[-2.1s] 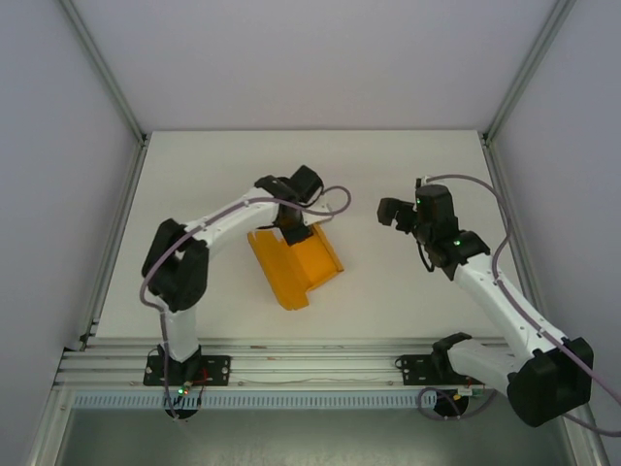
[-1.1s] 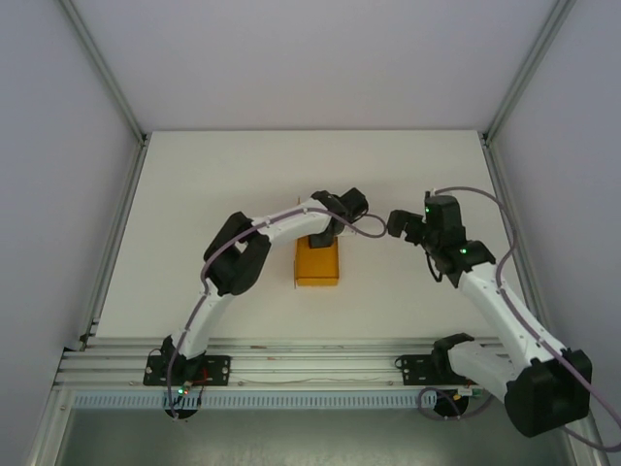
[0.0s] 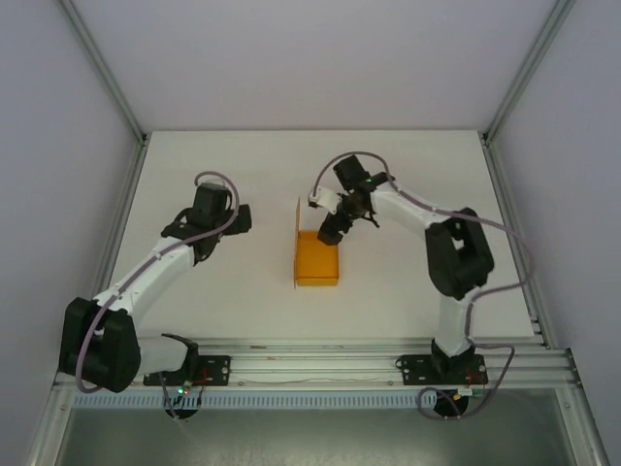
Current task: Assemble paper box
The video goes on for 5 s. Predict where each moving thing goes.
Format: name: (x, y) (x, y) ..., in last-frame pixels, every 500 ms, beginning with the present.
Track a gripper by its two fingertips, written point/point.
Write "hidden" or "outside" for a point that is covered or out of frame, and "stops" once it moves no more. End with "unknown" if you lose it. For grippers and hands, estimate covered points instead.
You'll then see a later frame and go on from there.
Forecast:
orange paper box: (314, 253) (303, 241) (310, 230) (310, 230) (310, 230) (313, 218) (315, 206) (314, 203) (315, 203) (311, 213) (309, 218)
robot's left gripper: (210, 212)/(245, 210) (201, 215)/(236, 208) (207, 210)/(242, 205) (248, 197)/(275, 214) (274, 192)/(287, 210) (282, 199)/(282, 200) (291, 190)/(292, 191) (296, 188)/(297, 188) (296, 198)/(297, 199) (281, 202)/(307, 206) (255, 180)/(287, 173)
robot's right gripper: (319, 238)/(323, 214) (322, 234)/(322, 234) (328, 250)/(338, 248) (328, 224)/(358, 206) (331, 210)/(340, 190) (338, 208)/(338, 208) (333, 195)/(334, 194) (331, 192)/(332, 192) (333, 199)/(333, 199) (331, 207)/(331, 207) (328, 211)/(329, 210)

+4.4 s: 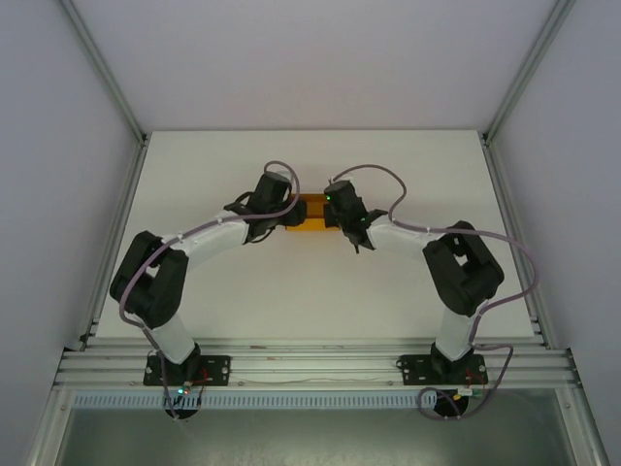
orange paper box: (311, 212) (309, 217) (307, 222) (310, 223) (315, 227) (315, 229) (311, 229) (310, 225) (316, 216) (318, 219) (318, 225)
robot's left gripper: (286, 204)/(305, 207) (258, 184)/(291, 180) (272, 202)/(295, 196) (281, 216)/(295, 211) (290, 218)/(297, 216) (294, 215)/(296, 214) (291, 214)/(292, 214) (280, 208)/(299, 207) (293, 203)/(306, 236) (300, 216)/(306, 242) (301, 217)/(305, 232)
robot's right gripper: (331, 206)/(331, 206) (329, 210)/(329, 210) (326, 223)/(330, 222) (327, 238)/(344, 230) (339, 243)/(370, 235) (334, 216)/(361, 218) (316, 219)/(333, 226) (317, 214)/(323, 220) (326, 204)/(333, 217) (328, 213)/(335, 226) (323, 201)/(337, 232)

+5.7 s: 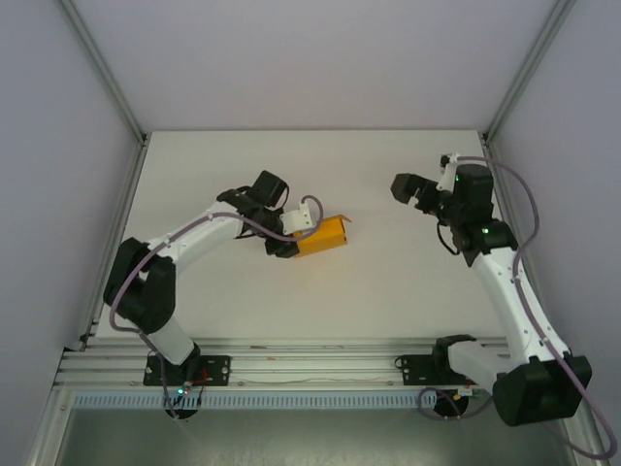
robot's left gripper: (298, 236)/(301, 249) (302, 245)/(304, 256) (302, 246)/(303, 257) (301, 245)/(303, 256) (302, 242)/(304, 253) (302, 240)/(305, 253) (298, 223)/(310, 250) (277, 227)/(292, 237) (286, 229)/(290, 231) stops
robot's right gripper: (391, 185)/(422, 185) (349, 241)/(361, 214) (342, 230)/(345, 220) (343, 230)/(343, 230) (339, 228)/(339, 228) (340, 228)/(340, 228) (338, 229)/(338, 229) (338, 229)/(338, 229) (338, 231)/(338, 230) (337, 235)/(337, 235) (337, 236)/(337, 236)

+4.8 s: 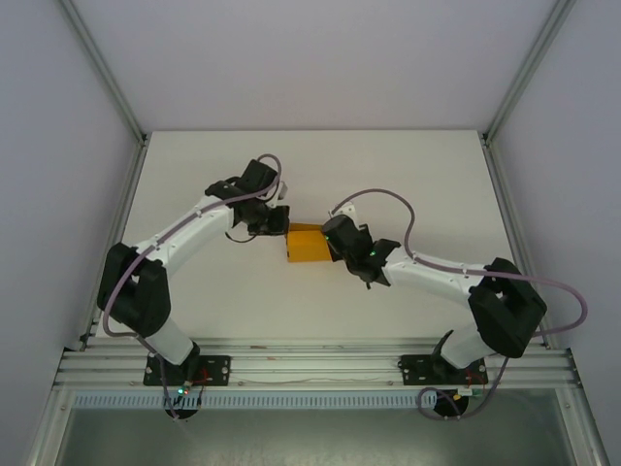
robot's left gripper: (290, 228)/(290, 228) (289, 230)/(289, 230) (286, 231)/(287, 231) (287, 234)/(287, 234) (290, 242)/(290, 242) (295, 239)/(296, 239) (297, 239)/(298, 239) (289, 235)/(312, 244) (278, 230)/(302, 232) (296, 239)/(303, 239) (299, 237)/(300, 237)
robot's right gripper: (337, 236)/(337, 236) (337, 236)/(337, 236) (337, 236)/(337, 236) (335, 237)/(335, 237) (335, 239)/(337, 238) (331, 233)/(352, 222) (339, 232)/(348, 229) stops

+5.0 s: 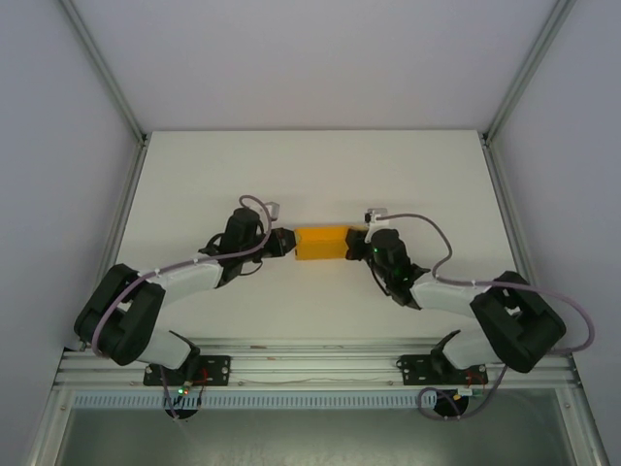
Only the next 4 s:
orange paper box: (322, 243) (323, 246) (323, 244) (322, 238) (321, 231) (322, 228) stops
robot's left gripper: (299, 237)/(300, 237) (278, 210)/(308, 211) (245, 202)/(278, 199) (224, 220)/(258, 216) (212, 225)/(247, 219) (209, 225)/(244, 218) (208, 221)/(243, 214) (169, 226)/(203, 215) (178, 216)/(212, 210)
robot's right gripper: (345, 232)/(345, 232) (331, 218)/(352, 210) (316, 246)/(323, 210) (325, 257)/(322, 229) (322, 243)/(321, 229) (327, 234)/(324, 209) (327, 245)/(328, 210) (408, 208)/(443, 203) (412, 205)/(447, 203)

